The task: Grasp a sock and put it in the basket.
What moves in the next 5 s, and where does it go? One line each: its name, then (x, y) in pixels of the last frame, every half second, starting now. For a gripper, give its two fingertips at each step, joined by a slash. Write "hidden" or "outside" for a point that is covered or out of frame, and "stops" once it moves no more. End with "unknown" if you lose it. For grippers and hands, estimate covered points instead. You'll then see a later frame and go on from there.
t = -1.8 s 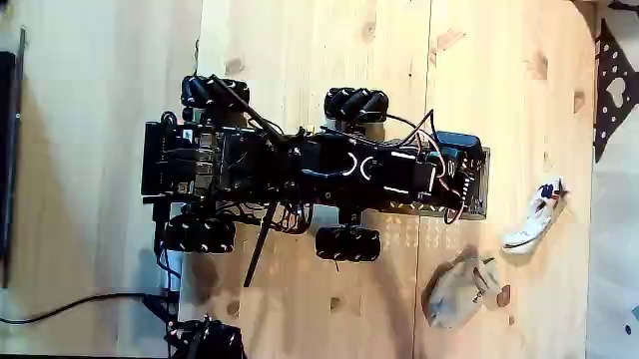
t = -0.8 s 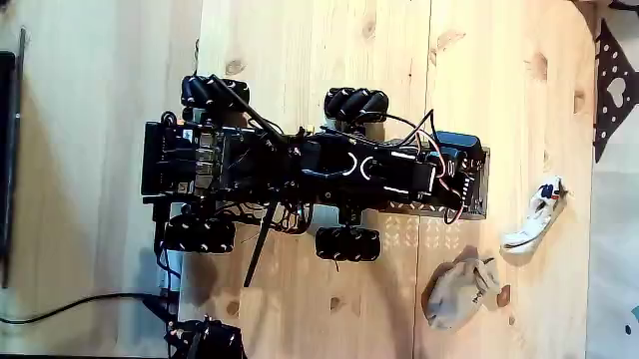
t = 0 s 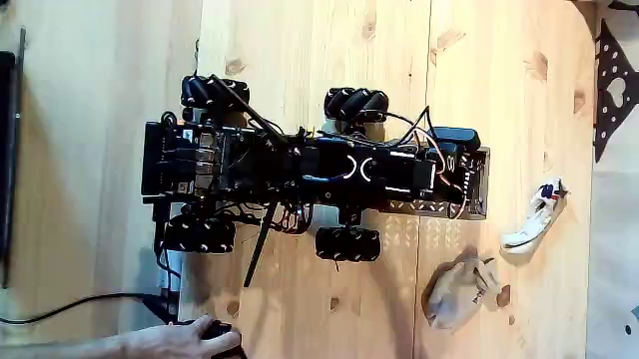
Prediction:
gripper: (457, 190)/(457, 190) (547, 195)/(548, 196) (620, 237)/(620, 237) (606, 237)/(606, 237) (622, 231)/(623, 231) outside (620, 227)/(622, 228) (587, 215)/(613, 219) (575, 222)/(606, 225) (544, 233)/(591, 239) (517, 231)/(561, 234)

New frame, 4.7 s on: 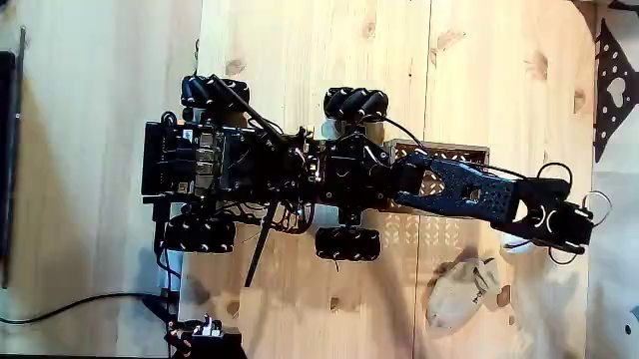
white sock with navy and red marks: (536, 216) (536, 216) (535, 215) (581, 220) (591, 222) (514, 215) (473, 210) (447, 210) (437, 206) (438, 200) (437, 201)
gripper: (532, 233)/(578, 237) (521, 223)/(563, 224) (552, 200)/(554, 200) (609, 211)/(610, 211) (615, 212)/(616, 212) (531, 200)/(532, 200) (485, 195)/(486, 195) (462, 193)/(463, 193) (442, 194)/(461, 189) (473, 196)/(521, 187) (553, 228)/(556, 228)

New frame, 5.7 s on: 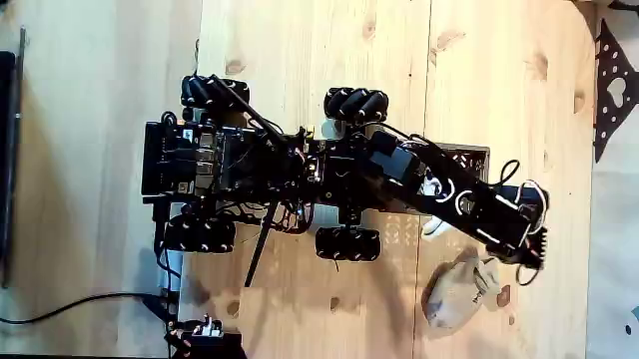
gripper: (522, 258)/(522, 258) (470, 249)/(471, 249) (443, 234)/(444, 234) (450, 217)/(450, 217) (480, 199)/(480, 200) (464, 175)/(465, 175) (460, 184)/(460, 184) (453, 196)/(459, 197) (455, 186)/(458, 186) stops

